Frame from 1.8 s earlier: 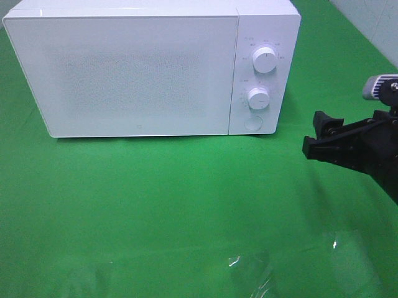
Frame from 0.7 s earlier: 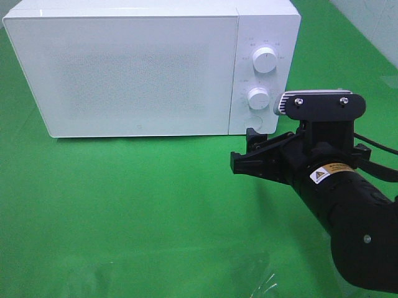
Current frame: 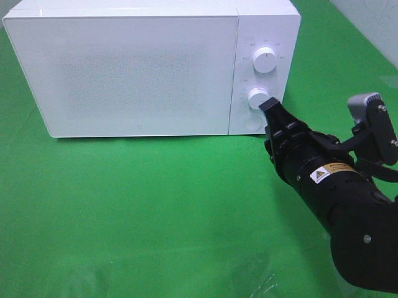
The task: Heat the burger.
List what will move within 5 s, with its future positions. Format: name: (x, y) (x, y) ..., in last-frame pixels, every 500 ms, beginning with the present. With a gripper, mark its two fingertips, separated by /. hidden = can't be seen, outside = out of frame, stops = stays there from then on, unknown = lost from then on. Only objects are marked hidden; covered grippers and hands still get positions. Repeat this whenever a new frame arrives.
white microwave door: (129, 76) (129, 76) (129, 76) (129, 76) (129, 76) (129, 76) (129, 76) (129, 76) (125, 82) (117, 99) (95, 117)
right gripper: (269, 140)/(272, 145) (269, 151)/(269, 157) (266, 142)/(267, 148) (259, 133)/(260, 138) (254, 129)/(254, 134) (251, 125)/(252, 129) (252, 122)/(253, 126) (254, 121)/(254, 125) (252, 120)/(252, 124) stops

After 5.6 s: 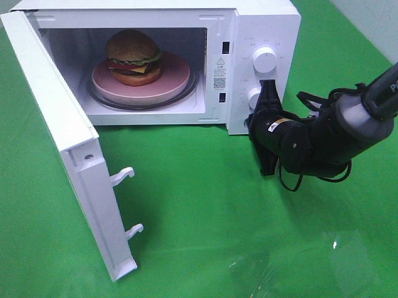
right gripper: (250, 120)/(251, 124) (248, 120)/(249, 124) (240, 125)/(243, 129) (244, 122)/(253, 128) (249, 119)/(263, 128) (256, 120)/(271, 137) (249, 114)/(257, 141) (228, 105)/(244, 135) (211, 103)/(227, 134) (189, 93)/(204, 123) (167, 90)/(178, 121)

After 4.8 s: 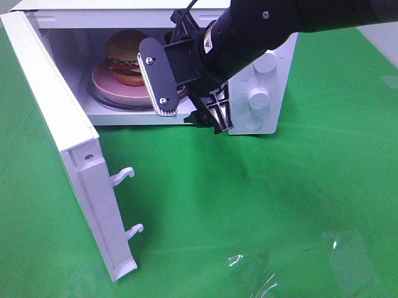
pink plate: (141, 78) (141, 78) (141, 78) (141, 78) (141, 77) (141, 76) (141, 78) (141, 80) (145, 86) (149, 90) (153, 95)
burger: (133, 58) (133, 58) (133, 58) (133, 58) (133, 58) (133, 58) (133, 60) (132, 61) (133, 66) (135, 70) (136, 75)
right gripper: (173, 91)/(185, 120) (158, 88)/(168, 121) (149, 85)/(157, 118) (146, 83)/(152, 114) (142, 82)/(148, 110) (146, 90)/(149, 101) (146, 94)/(148, 101) (147, 96)/(149, 103) (153, 102)/(155, 109) (161, 107)/(163, 114) (168, 111)/(171, 118)

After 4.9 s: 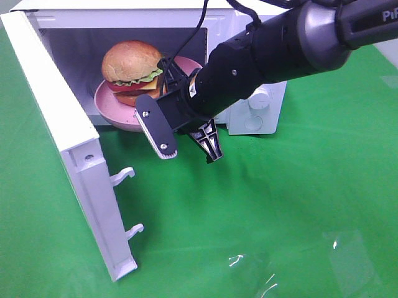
pink plate: (152, 94) (162, 102) (194, 106) (239, 110) (285, 113) (326, 121) (359, 132) (393, 143) hidden hidden hidden
burger: (135, 74) (144, 80) (175, 79) (221, 77) (267, 74) (292, 73) hidden hidden hidden hidden hidden
right gripper: (166, 110)/(169, 117) (181, 118)/(184, 126) (215, 126)/(219, 136) (261, 139)/(266, 152) (307, 152)/(313, 168) (343, 160)/(348, 177) (369, 164)/(372, 178) (395, 167)/(395, 179) (397, 175)/(397, 186) (397, 185)/(397, 194) (394, 196)/(395, 205)

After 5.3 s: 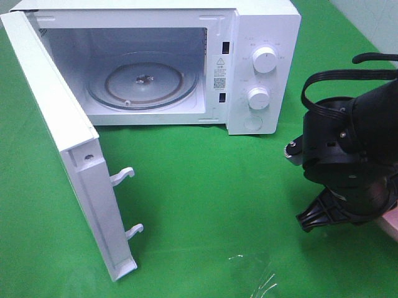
pink plate: (397, 208) (397, 219) (397, 222) stops
right gripper: (392, 202)/(393, 211) (373, 211)/(374, 220) (375, 212)/(364, 226) (374, 203)/(342, 220) (373, 204)/(332, 213) (384, 213)/(358, 209) (397, 208)/(381, 202) outside outside outside outside

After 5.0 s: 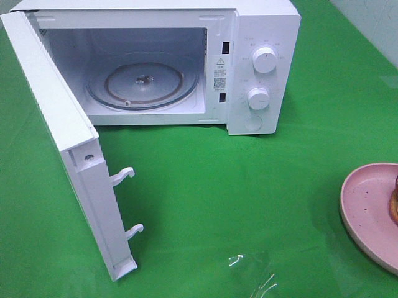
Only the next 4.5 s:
white microwave door: (67, 134) (67, 134) (67, 134) (67, 134) (67, 134) (67, 134) (67, 134) (67, 134) (72, 131) (112, 105)
left gripper: outside outside outside outside outside outside outside outside (36, 111)/(31, 146) (83, 98)/(83, 130)

